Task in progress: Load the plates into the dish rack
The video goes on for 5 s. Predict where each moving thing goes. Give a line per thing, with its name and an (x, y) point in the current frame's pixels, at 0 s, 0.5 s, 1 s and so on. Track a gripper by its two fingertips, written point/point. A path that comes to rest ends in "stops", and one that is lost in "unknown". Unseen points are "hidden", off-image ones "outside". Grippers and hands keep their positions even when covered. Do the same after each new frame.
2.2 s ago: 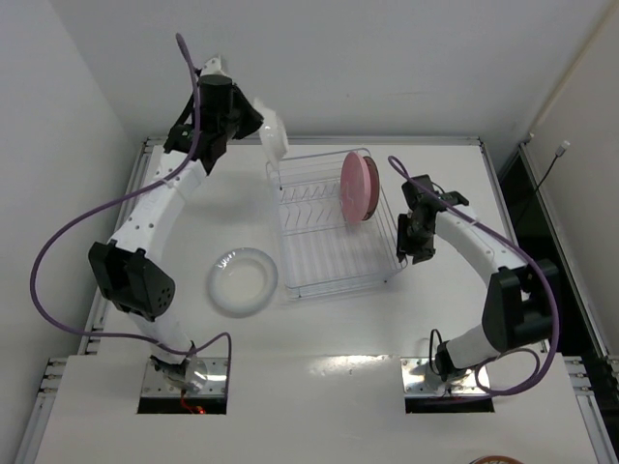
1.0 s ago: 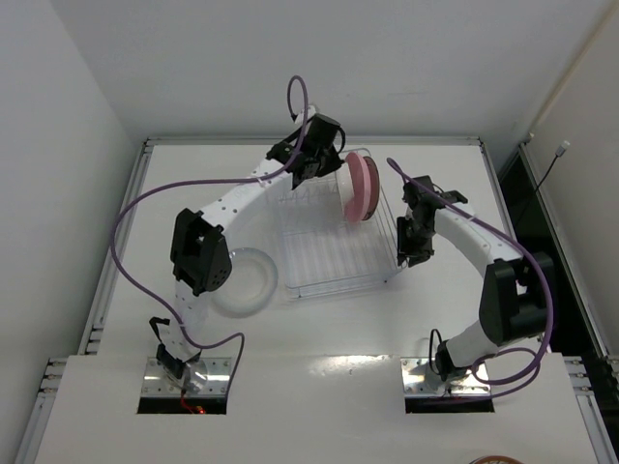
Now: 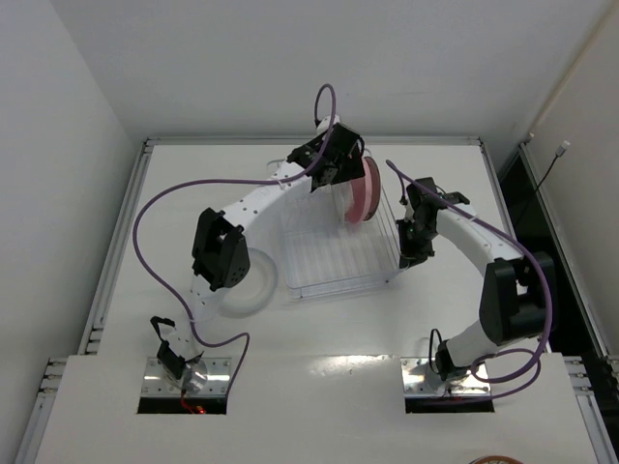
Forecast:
white plate: (243, 281) (243, 281) (243, 281) (243, 281) (243, 281) (243, 281) (222, 271) (210, 268) (208, 268) (208, 268) (213, 266)
robot's left gripper: (337, 177)/(358, 172) (338, 161)/(371, 156) (285, 144)/(322, 141) (239, 249)/(274, 243) (228, 291)/(262, 286) (240, 277)/(244, 276) (211, 263)/(211, 263) (205, 232)/(227, 227) (224, 262)/(256, 264) (226, 278)/(252, 282) (234, 279)/(240, 281)

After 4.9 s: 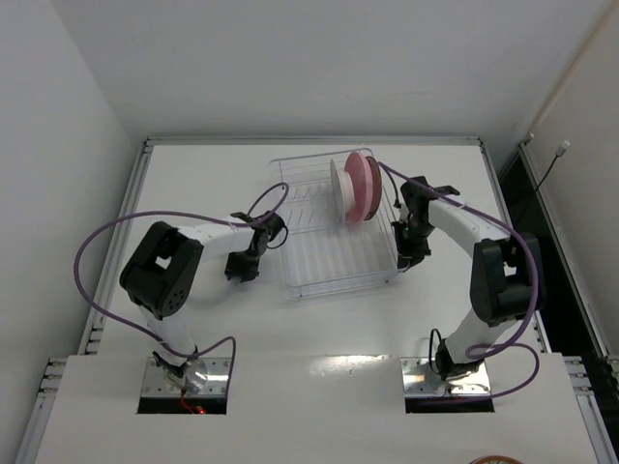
white plate: (207, 271) (236, 245) (242, 209) (278, 169) (305, 168) (315, 181) (312, 193) stops
robot's left gripper: (234, 280)/(240, 281) (255, 234)/(255, 234) (249, 217)/(249, 217) (275, 141)/(275, 141) (306, 155)/(306, 155) (313, 170)/(313, 170) (311, 177)/(311, 177) (314, 182)/(314, 182) (311, 182)/(338, 173) (303, 158)/(334, 150) (251, 170)/(281, 158)
robot's right gripper: (400, 270)/(401, 270) (400, 270)/(401, 270) (400, 270)/(401, 270) (400, 270)/(401, 270) (400, 269)/(401, 269) (402, 269)/(403, 269) (403, 269)/(403, 269) (403, 270)/(403, 270) (400, 267)/(409, 268) (405, 251)/(415, 252) (406, 261)/(406, 261)

